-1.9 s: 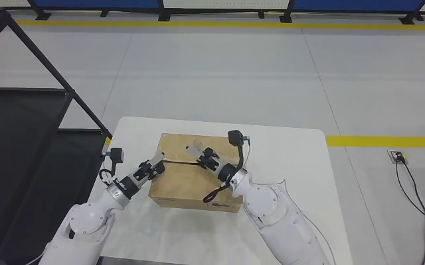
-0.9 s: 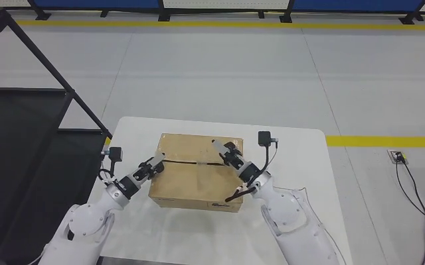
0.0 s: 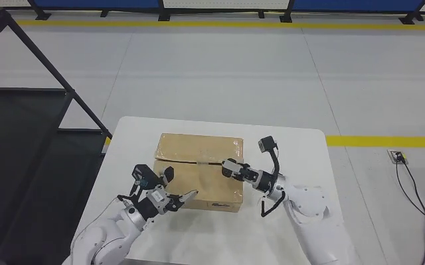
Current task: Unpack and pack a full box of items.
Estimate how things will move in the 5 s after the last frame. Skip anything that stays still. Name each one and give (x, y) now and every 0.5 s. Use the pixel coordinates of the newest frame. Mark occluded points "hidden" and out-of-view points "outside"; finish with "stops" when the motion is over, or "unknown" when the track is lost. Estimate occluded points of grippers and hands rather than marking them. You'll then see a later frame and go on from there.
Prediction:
strip of clear tape: (205, 168) (199, 172) (196, 166) (195, 163) (194, 160) (194, 159) (194, 156) (195, 150) (200, 150) (203, 152) (205, 154)
robot's left gripper: (180, 182) (168, 173) (166, 168) (177, 175) (182, 172) (188, 169) (186, 166) (182, 163) (177, 160) (177, 162) (180, 165)
robot's right gripper: (227, 165) (206, 164) (204, 153) (203, 147) (203, 144) (202, 144) (202, 146) (213, 150) (229, 157) (235, 157) (234, 159)

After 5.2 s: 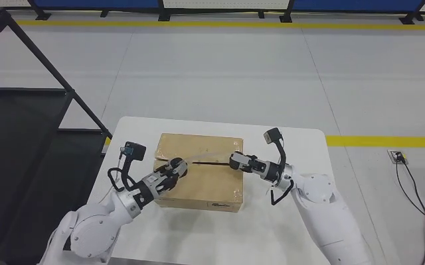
strip of clear tape: (207, 155) (208, 157) (210, 158) (208, 159) (206, 159) (206, 159) (204, 160) (200, 160) stops
robot's left gripper: (182, 166) (181, 165) (182, 166) (181, 165) (178, 161) (176, 160) (174, 164) (171, 164) (168, 165) (163, 165) (163, 166)
robot's right gripper: (235, 158) (238, 157) (239, 157) (237, 156) (237, 155) (240, 157) (232, 155) (227, 157) (223, 157) (216, 158) (205, 160)

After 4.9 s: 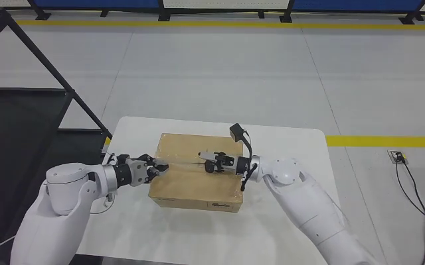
robot's left gripper: (163, 165) (164, 163) (164, 164) (163, 162) (148, 156) (118, 157) (107, 170) (103, 174) (109, 173) (112, 173) (114, 175)
robot's right gripper: (206, 159) (200, 159) (197, 161) (196, 159) (193, 158) (180, 154) (163, 155) (155, 154) (168, 155) (180, 159) (183, 164)

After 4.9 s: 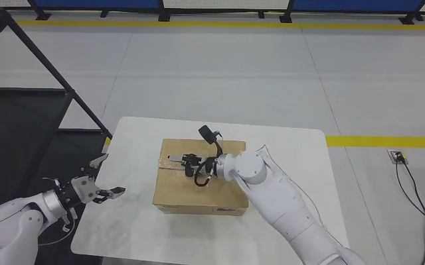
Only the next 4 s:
robot's left gripper: (113, 175) (114, 175) (113, 173) (113, 172) (117, 171) (118, 172) (122, 172) (123, 170) (120, 165)
robot's right gripper: (182, 163) (190, 165) (190, 167) (195, 166) (205, 166) (218, 166) (231, 166) (242, 168) (260, 169)

